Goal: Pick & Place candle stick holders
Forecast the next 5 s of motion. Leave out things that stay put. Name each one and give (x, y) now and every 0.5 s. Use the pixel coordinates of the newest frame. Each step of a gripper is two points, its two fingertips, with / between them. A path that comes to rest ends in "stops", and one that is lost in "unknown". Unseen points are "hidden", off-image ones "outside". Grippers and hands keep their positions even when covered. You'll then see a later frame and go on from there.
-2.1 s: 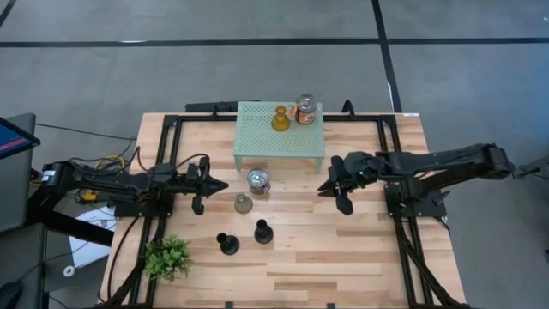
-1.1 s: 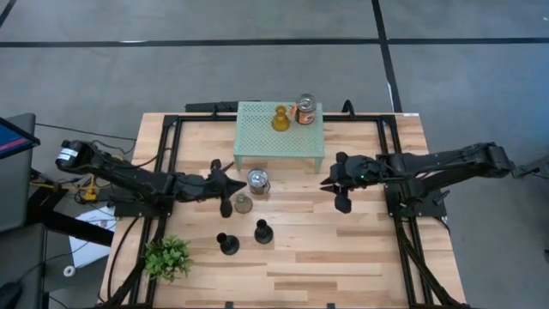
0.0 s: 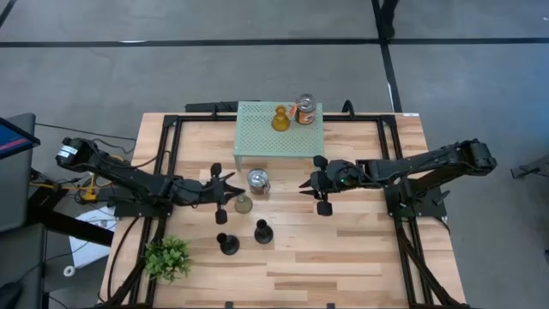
robot's left gripper: (245, 191)/(246, 191) (238, 194)/(238, 194) (235, 190)/(235, 191) (235, 189)/(235, 189) (233, 188)/(233, 188) (233, 205)/(233, 205) (225, 217)/(225, 217) (225, 235)/(225, 235) (219, 233)/(220, 234) (209, 228)/(213, 232) (211, 227)/(215, 233)
robot's right gripper: (300, 192)/(299, 188) (300, 192)/(299, 188) (300, 192)/(299, 188) (300, 192)/(299, 188) (299, 190)/(299, 186) (300, 180)/(301, 176) stops

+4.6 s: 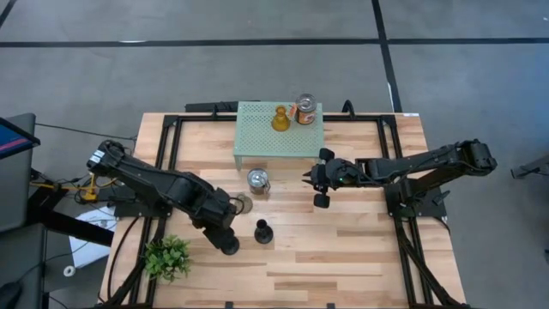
tall black candlestick holder: (227, 244) (227, 244) (227, 244) (227, 244) (228, 243) (230, 240) (234, 221) (238, 182) (241, 145) (244, 113) (241, 109)
robot's left gripper: (210, 227)/(215, 232) (216, 230)/(219, 235) (214, 226)/(217, 230) (218, 232)/(221, 235) (220, 234)/(222, 236) (221, 232)/(222, 232) (218, 213)/(218, 213) (221, 177)/(221, 177) (220, 136)/(220, 136) (231, 105)/(232, 105) (228, 101)/(229, 101)

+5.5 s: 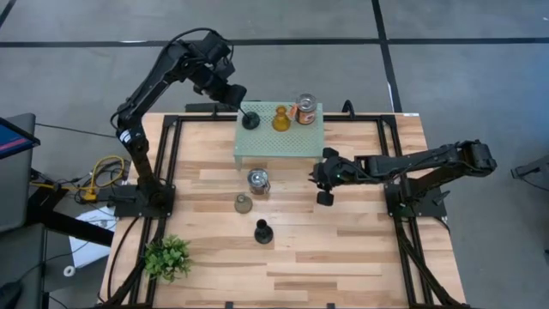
tall black candlestick holder: (245, 113) (247, 113) (252, 114) (253, 114) stops
robot's left gripper: (235, 104)/(235, 104) (235, 103)/(236, 104) (237, 101)/(239, 101) (237, 99)/(241, 100) (242, 95)/(245, 97) (243, 90)/(246, 92) (239, 97)/(240, 101) (238, 134)/(237, 139) (240, 144)/(240, 145) (240, 144)/(240, 144) (241, 139)/(241, 140)
robot's right gripper: (308, 179)/(309, 176) (309, 195)/(308, 191) (309, 196)/(308, 192) (309, 196)/(308, 192) (309, 196)/(308, 192) (309, 196)/(308, 192) (306, 190)/(306, 186) (299, 188)/(299, 184) stops

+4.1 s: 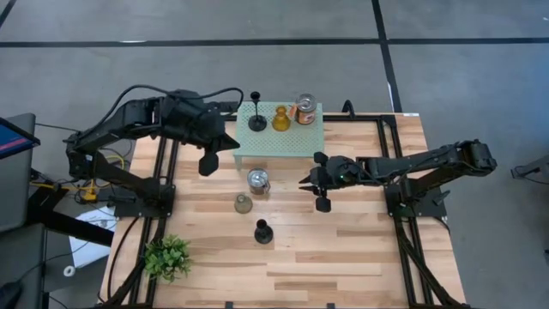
robot's left gripper: (240, 144)/(240, 145) (240, 144)/(240, 144) (241, 138)/(241, 139) (245, 132)/(245, 133) (241, 130)/(241, 130) (224, 144)/(224, 144) (219, 160)/(219, 160) (220, 172)/(220, 172) (207, 172)/(207, 172) (213, 172)/(213, 172) (217, 173)/(217, 174)
robot's right gripper: (299, 188)/(299, 184) (299, 186)/(299, 182) (297, 185)/(297, 181) (294, 183)/(294, 179) (292, 178)/(292, 178) (300, 173)/(300, 173) (305, 175)/(305, 175) (301, 179)/(301, 179) (300, 182)/(300, 182) (296, 184)/(296, 184) (281, 195)/(281, 195)

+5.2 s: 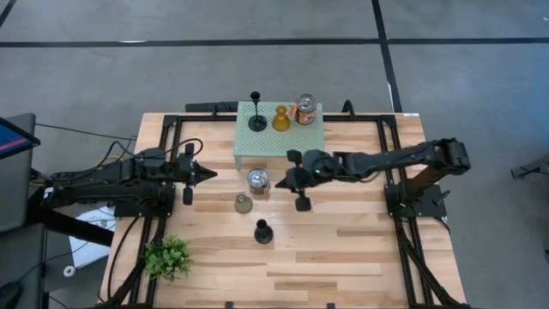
clear glass jar: (258, 181) (258, 181) (258, 181) (258, 181) (259, 182) (264, 182) (275, 188) (279, 191) (280, 189) (283, 189) (284, 177)
robot's right gripper: (276, 188)/(276, 188) (271, 195)/(271, 194) (266, 192)/(264, 186) (265, 190)/(263, 184) (265, 188)/(264, 185) (265, 188)/(265, 188) (271, 183)/(271, 183) (278, 184)/(278, 184) (279, 182)/(279, 182) (280, 179)/(280, 179) (283, 167)/(283, 167)

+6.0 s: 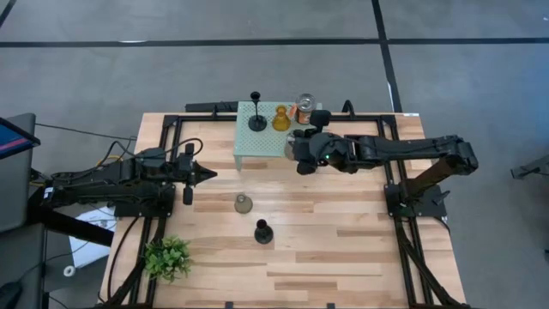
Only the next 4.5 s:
clear glass jar: (296, 145) (302, 138) stops
robot's right gripper: (294, 132)/(294, 132) (300, 122)/(300, 122) (305, 120)/(305, 120) (304, 120)/(304, 120) (305, 121)/(307, 114) (305, 124)/(309, 116) (297, 167)/(298, 159) (286, 187)/(285, 181) (288, 190)/(288, 188) (289, 184)/(289, 184)

